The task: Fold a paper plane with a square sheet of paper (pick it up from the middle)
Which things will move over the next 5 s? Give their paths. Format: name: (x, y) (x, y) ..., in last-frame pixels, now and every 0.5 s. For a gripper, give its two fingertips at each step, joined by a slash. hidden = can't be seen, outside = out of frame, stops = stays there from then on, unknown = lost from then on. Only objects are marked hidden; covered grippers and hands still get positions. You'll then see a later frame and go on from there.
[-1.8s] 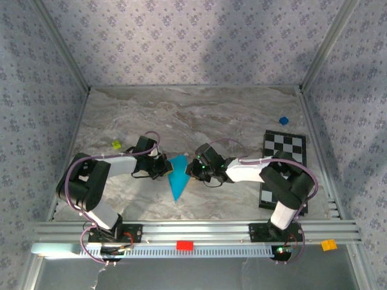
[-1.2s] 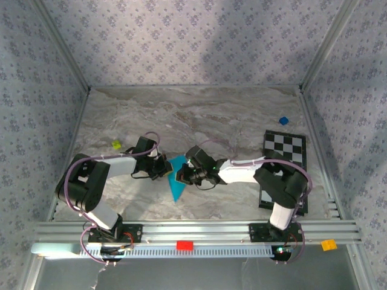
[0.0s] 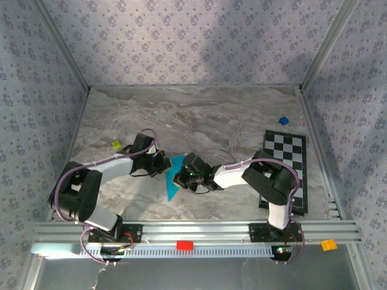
robot's right gripper: (175, 182)/(175, 182) (179, 177)/(181, 179) (188, 171)/(192, 174) (186, 172)/(190, 175) (183, 166)/(188, 169) (188, 166)/(194, 169) (187, 172)/(193, 174) (188, 171)/(194, 174) (186, 172)/(190, 174) (181, 164)/(186, 167) (183, 166)/(187, 168)

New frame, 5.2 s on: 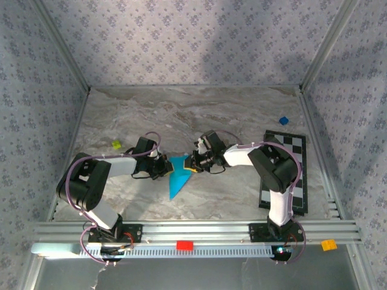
teal folded paper: (179, 173) (181, 171) (183, 166) stops
robot's left gripper: (173, 171)/(173, 171) (170, 163)/(172, 162) (168, 167)/(172, 166) (176, 180)/(183, 182) (174, 179)/(181, 184) (173, 178)/(179, 183) (174, 179)/(179, 183) (173, 177)/(178, 181) stops
robot's right gripper: (184, 167)/(186, 169) (189, 167)/(189, 167) (191, 164)/(191, 164) stops

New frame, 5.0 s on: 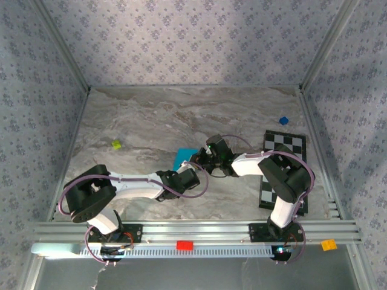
teal folded paper: (183, 164) (184, 165) (187, 165) (189, 165) (193, 165) (194, 165) stops
robot's left gripper: (174, 179)/(176, 180) (174, 179)/(175, 179) (177, 180)/(177, 180) (180, 181)/(180, 181) (183, 180)/(185, 181) (185, 181)/(188, 182) (187, 181)/(187, 181) (189, 181)/(189, 181) stops
robot's right gripper: (190, 162)/(190, 162) (190, 162)/(190, 162) (192, 160)/(196, 164) (201, 160)/(206, 165) (201, 164)/(206, 167) (201, 167)/(206, 170) (200, 167)/(205, 170) (202, 169)/(204, 170) (195, 169)/(196, 169) stops

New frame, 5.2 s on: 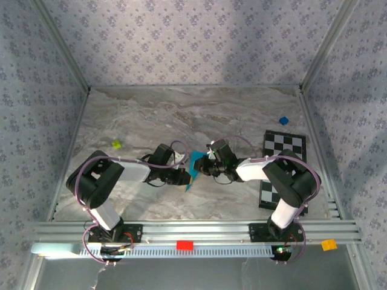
robot's left gripper: (191, 182)/(192, 182) (190, 183)/(190, 183) (190, 184)/(190, 184) (191, 184)/(191, 184) (191, 184)/(191, 184) (190, 184)/(192, 184) (189, 181)/(191, 181) (190, 183)/(190, 183) (189, 185)/(190, 185) (188, 189)/(188, 189) (187, 190)/(187, 190)

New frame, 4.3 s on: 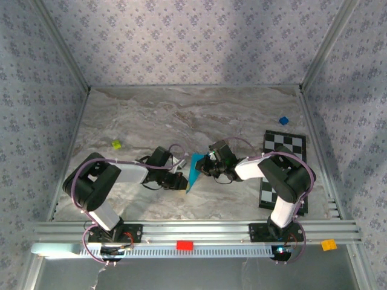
robot's left gripper: (188, 188)/(189, 188) (188, 190)/(188, 190) (187, 191)/(187, 191) (182, 188)/(185, 188) (195, 176)/(195, 176) (193, 186)/(193, 186) (190, 192)/(190, 192) (189, 184)/(189, 184) (193, 177)/(193, 177) (191, 180)/(191, 180) (191, 181)/(191, 181)

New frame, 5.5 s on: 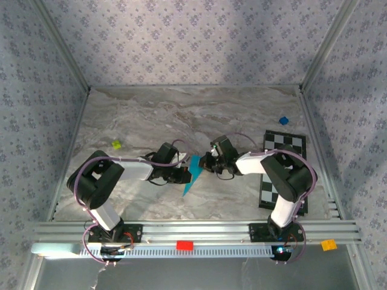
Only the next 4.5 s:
robot's left gripper: (191, 181)/(191, 181) (191, 181)/(191, 181) (191, 181)/(191, 181) (196, 170)/(196, 170) (196, 182)/(196, 182) (188, 189)/(188, 189) (193, 178)/(193, 178) stops
robot's right gripper: (199, 165)/(200, 165) (211, 152)/(212, 152) (201, 165)/(201, 165) (201, 165)/(201, 165) (201, 165)/(201, 165) (201, 165)/(201, 165) (201, 164)/(201, 164) (198, 159)/(198, 159) (209, 156)/(209, 156) (207, 158)/(209, 159)

